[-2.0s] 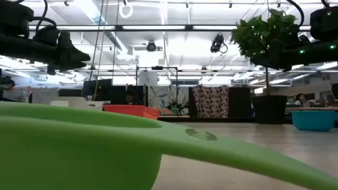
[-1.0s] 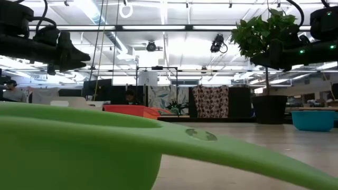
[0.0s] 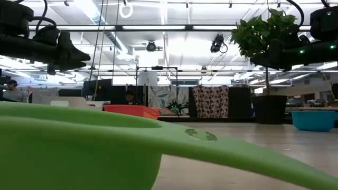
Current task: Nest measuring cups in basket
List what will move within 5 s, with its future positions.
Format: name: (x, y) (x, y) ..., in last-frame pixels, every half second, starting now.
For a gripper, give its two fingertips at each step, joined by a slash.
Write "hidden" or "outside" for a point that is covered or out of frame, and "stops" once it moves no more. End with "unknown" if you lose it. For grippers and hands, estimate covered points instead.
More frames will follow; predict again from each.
robot's left gripper: (86, 65)/(91, 59) (86, 59)/(91, 53) (86, 60)/(91, 53) (86, 46)/(87, 44) (95, 30)/(95, 30) (120, 32)/(121, 31) (120, 45)/(124, 41) (65, 45)/(73, 39) (53, 37)/(61, 32) (43, 37)/(53, 33) (26, 74)/(37, 71)
robot's right gripper: (249, 61)/(253, 63) (249, 61)/(253, 63) (249, 61)/(253, 63) (250, 59)/(253, 61) (251, 46)/(253, 51) (252, 35)/(253, 41) (253, 24)/(254, 31) (254, 22)/(254, 29) (251, 17)/(252, 23) (244, 2)/(246, 8) outside/(242, 5)

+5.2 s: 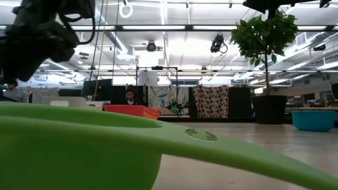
blue measuring cup: hidden hidden hidden (4, 113) (45, 85) (105, 65) (130, 75) (148, 89) (149, 92) (149, 96) (149, 99)
robot's left gripper: (9, 83)/(22, 82) outside/(5, 92) outside outside (51, 79)/(51, 79) (108, 62)/(108, 62) (149, 64)/(150, 64) (146, 89)/(145, 89) (142, 97)/(142, 97) stops

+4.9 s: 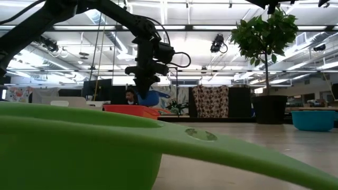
blue measuring cup: (150, 98) (147, 101) (145, 107) (143, 112) (143, 112) (143, 112) (143, 112) (143, 112) (143, 112) (143, 112) hidden
robot's left gripper: (143, 98)/(143, 98) (142, 99)/(142, 99) (138, 106)/(137, 106) (138, 106)/(137, 106) (141, 84)/(140, 83) (138, 29)/(139, 27) (122, 11)/(122, 8) outside outside outside outside
robot's right gripper: outside outside outside outside outside (245, 6)/(247, 9) (228, 5)/(227, 8) (199, 13)/(196, 16) (176, 42)/(171, 44) (152, 76)/(145, 76) (131, 105)/(124, 103)

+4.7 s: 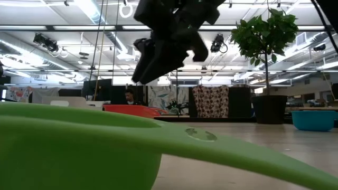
blue measuring cup: (143, 112) hidden hidden hidden (143, 112) (143, 112) (142, 112) (139, 113) (136, 113) stops
red measuring cup: (128, 115) (128, 115) (127, 114) (130, 108) (142, 83) (146, 65) (144, 76) (142, 79) (139, 82) (141, 78) (153, 61)
orange measuring cup: (144, 113) (144, 113) (144, 113) (144, 113) (144, 113) (144, 113) (143, 113) (140, 113) (136, 113) stops
robot's left gripper: outside outside outside outside outside outside outside outside outside outside (100, 18)/(101, 17)
robot's right gripper: (141, 86)/(134, 85) (131, 108)/(124, 106) (133, 131)/(127, 128) (131, 126)/(131, 126) (141, 92)/(141, 91) (140, 66)/(140, 66) (139, 87)/(139, 86) (137, 105)/(137, 105) (135, 86)/(135, 85) (133, 79)/(133, 79) (145, 64)/(145, 64)

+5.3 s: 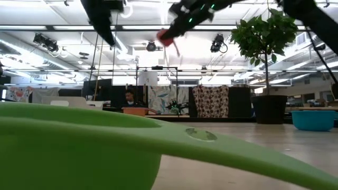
blue measuring cup: (136, 113) (136, 113) (136, 113) (136, 113) (143, 112) (150, 111) (156, 112) stops
red measuring cup: (166, 39) (191, 12) (198, 8) (200, 9) (201, 9) (202, 10) (203, 11) (205, 12) stops
orange measuring cup: (136, 113) (136, 113) (136, 113) (136, 113) (144, 114) (151, 114) (157, 114) stops
robot's left gripper: (113, 47)/(113, 47) (124, 77)/(124, 77) (126, 94)/(126, 94) (130, 96)/(129, 99) (131, 103)/(129, 106) (131, 104)/(129, 107) (149, 84)/(149, 85) (160, 97)/(160, 98) (160, 100)/(159, 101) (161, 106)/(160, 108) (160, 113)/(160, 114)
robot's right gripper: (161, 35)/(161, 35) (188, 4)/(188, 4) (192, 8)/(192, 8) (192, 9)/(192, 9) (192, 9)/(192, 10) (193, 10)/(193, 11) (195, 13)/(195, 13) (197, 14)/(197, 14) stops

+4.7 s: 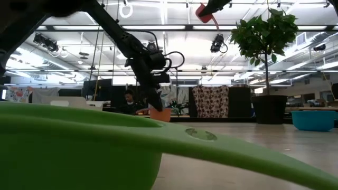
blue measuring cup: (160, 113) (155, 112) (149, 105) (146, 103) (156, 105) (164, 109) (169, 112) (164, 112) stops
red measuring cup: (205, 14) (205, 14) (205, 14) (205, 14) (205, 14) (204, 13) (204, 12) (204, 12) (204, 13) (188, 10) (175, 8)
orange measuring cup: (159, 115) (155, 114) (148, 108) (145, 106) (154, 109) (163, 112) (169, 115) (164, 114) stops
robot's left gripper: (162, 110)/(161, 111) (157, 114)/(157, 114) (149, 103)/(148, 103) (141, 100)/(140, 99) (144, 108)/(143, 107) (148, 114)/(147, 114) (151, 115)/(145, 115) (147, 111)/(140, 111) (155, 75)/(150, 75) (139, 33)/(139, 31) (115, 17)/(115, 15)
robot's right gripper: (198, 15)/(198, 15) (198, 15)/(198, 15) (198, 15)/(198, 15) (198, 15)/(198, 15) (197, 15)/(198, 15) (197, 14)/(197, 14) (197, 13)/(197, 13) (197, 13)/(197, 13) (198, 15)/(197, 15) (189, 9)/(189, 9) (162, 19)/(161, 19)

